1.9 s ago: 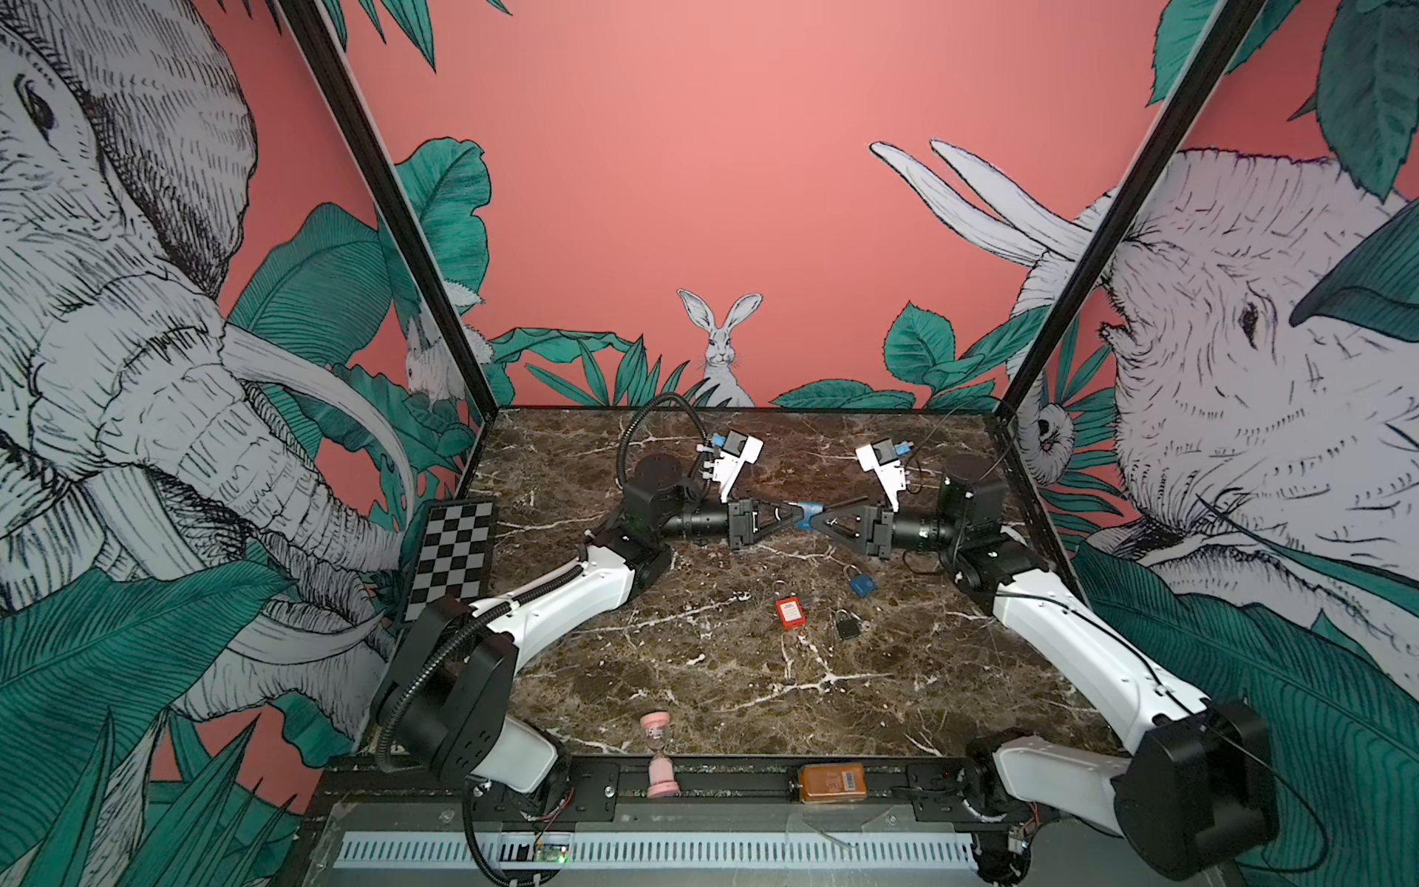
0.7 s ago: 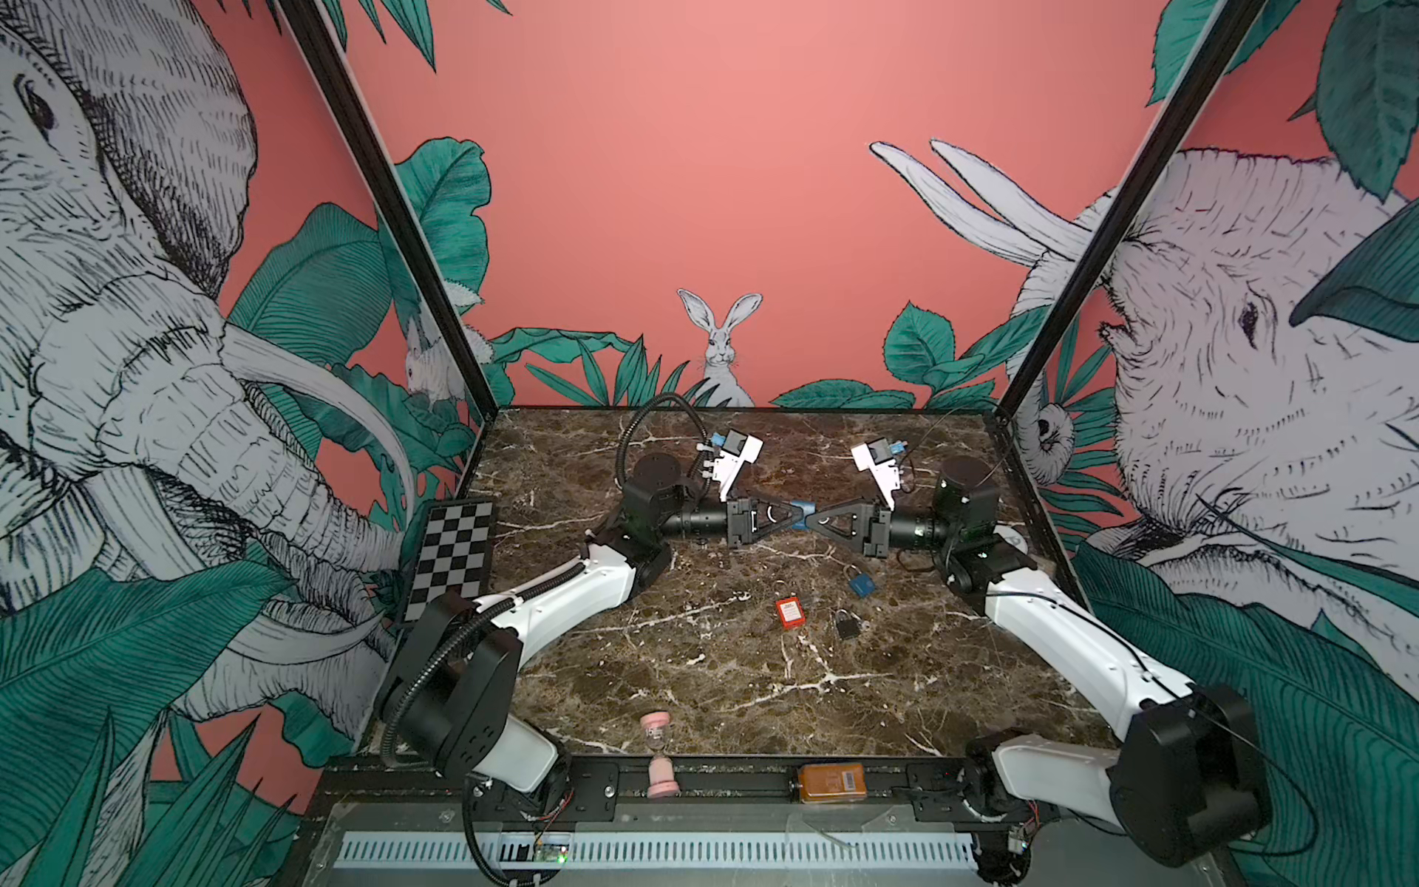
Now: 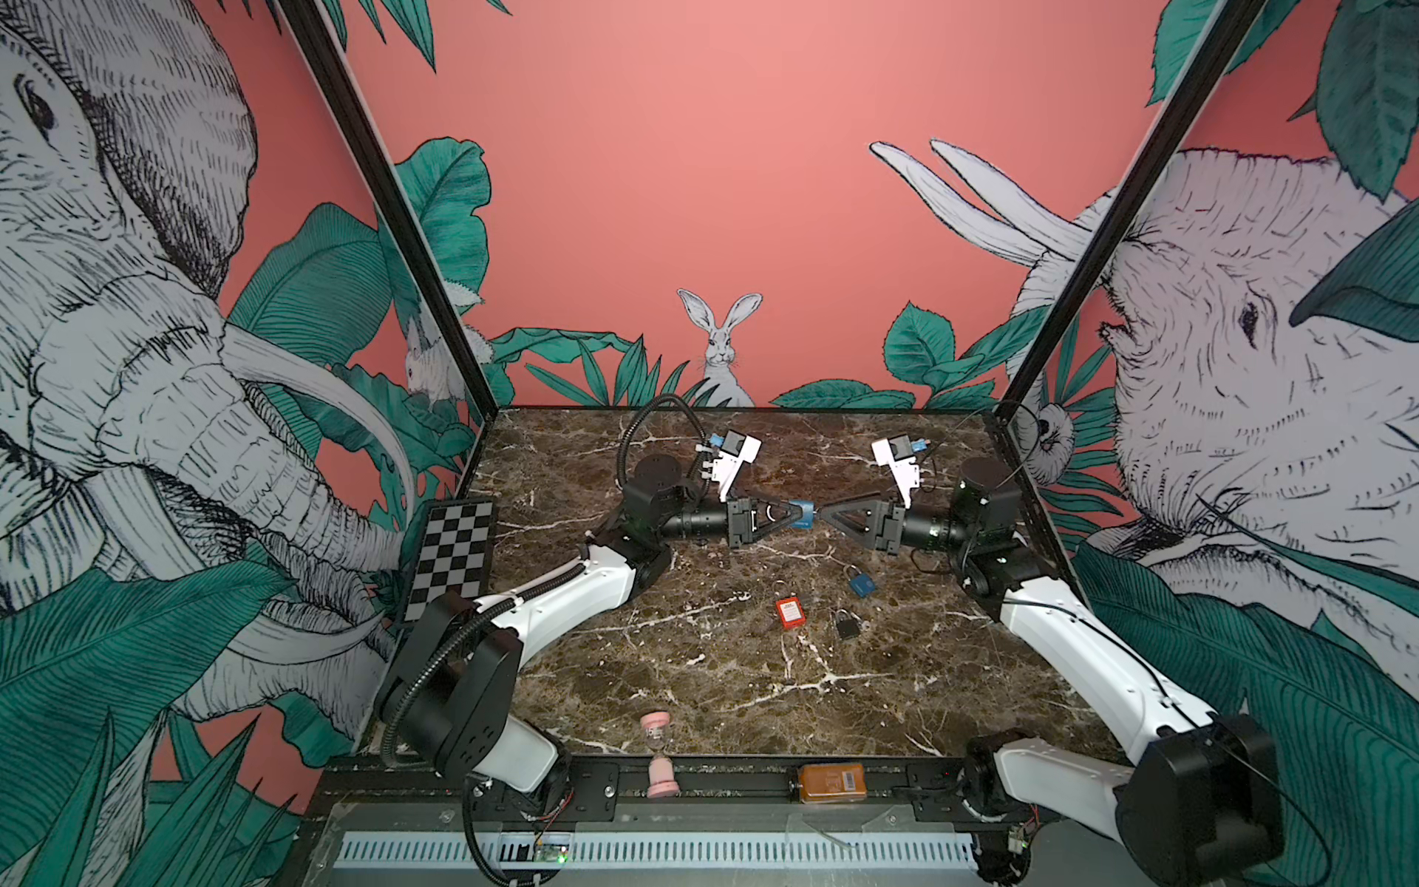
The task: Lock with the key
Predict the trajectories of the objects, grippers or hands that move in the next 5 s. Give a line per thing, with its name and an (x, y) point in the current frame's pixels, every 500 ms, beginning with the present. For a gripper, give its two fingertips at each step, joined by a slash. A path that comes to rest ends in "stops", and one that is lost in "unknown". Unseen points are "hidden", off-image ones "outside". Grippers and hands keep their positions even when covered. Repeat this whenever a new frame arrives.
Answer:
blue padlock: (796, 514) (796, 514) (796, 518) (795, 522) (791, 523) (787, 520) (774, 525) (755, 563) (734, 610) (736, 628) (735, 628)
left gripper: (794, 510)/(794, 519) (794, 510)/(794, 519) (794, 514)/(794, 523) (793, 517)/(793, 526) (791, 519)/(791, 528) (787, 516)/(787, 525) (775, 523)/(773, 531) (758, 558)/(753, 566) (739, 605)/(730, 609) (742, 621)/(734, 625) (741, 621)/(732, 625)
right gripper: (823, 508)/(823, 517) (819, 510)/(819, 519) (817, 513)/(817, 522) (815, 515)/(815, 524) (815, 517)/(815, 526) (820, 517)/(820, 526) (817, 520)/(817, 529) (798, 527)/(798, 536) (776, 546)/(776, 555) (766, 569)/(766, 580) (762, 585)/(762, 596)

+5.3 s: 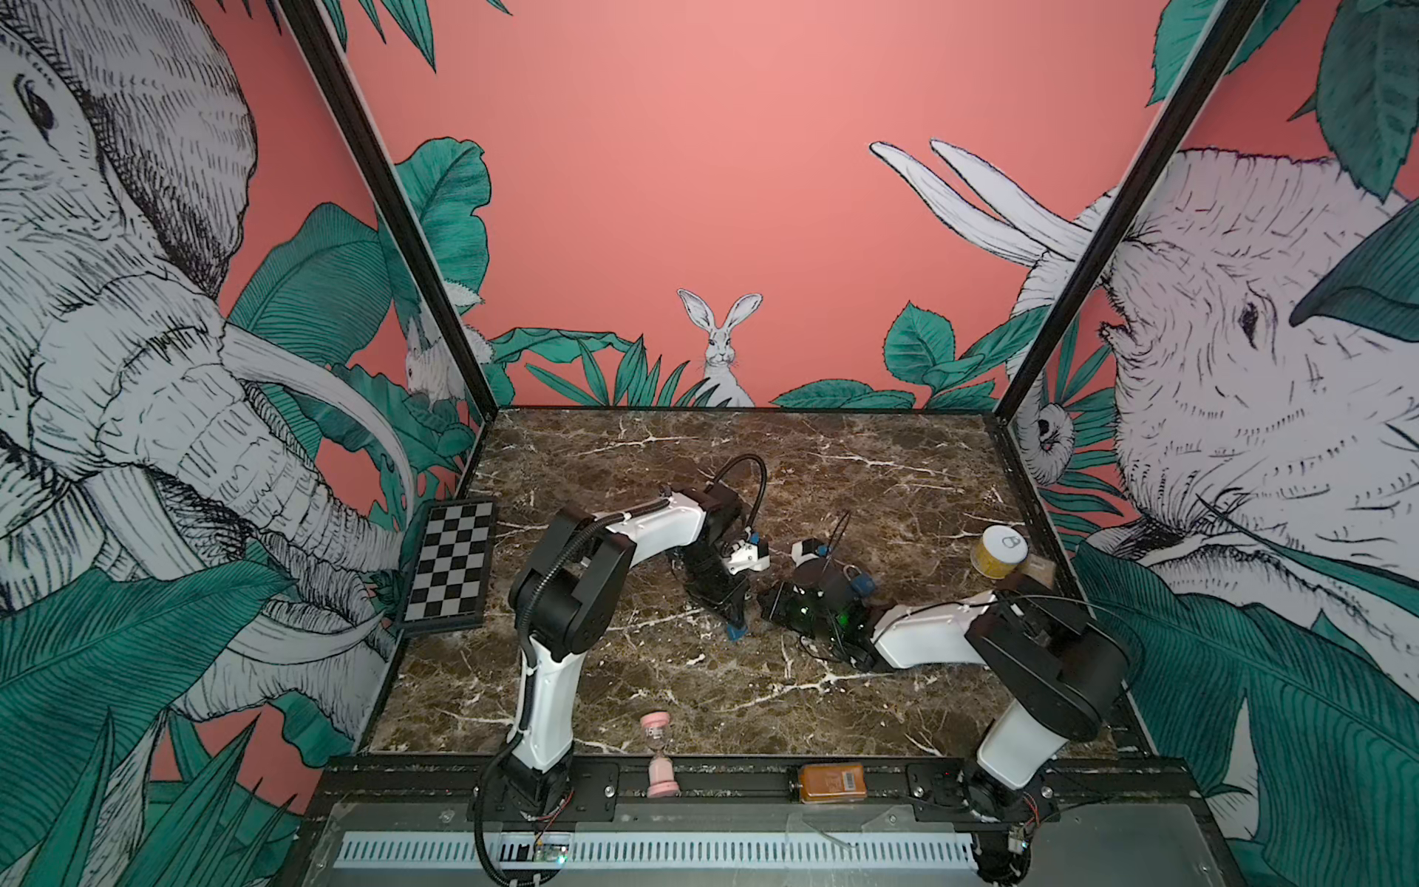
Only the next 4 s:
left gripper: (741, 621)/(732, 625) (744, 615)/(732, 619) (749, 595)/(733, 604) (729, 567)/(715, 587) (676, 546)/(655, 561) (618, 535)/(586, 534) (614, 541)/(594, 549) (610, 547)/(603, 564) (612, 543)/(605, 561)
right gripper: (760, 594)/(760, 605) (749, 596)/(749, 607) (748, 591)/(749, 606) (773, 555)/(780, 581) (823, 534)/(829, 565) (874, 535)/(876, 564) (893, 540)/(895, 566) (912, 545)/(914, 568) (909, 548)/(911, 570)

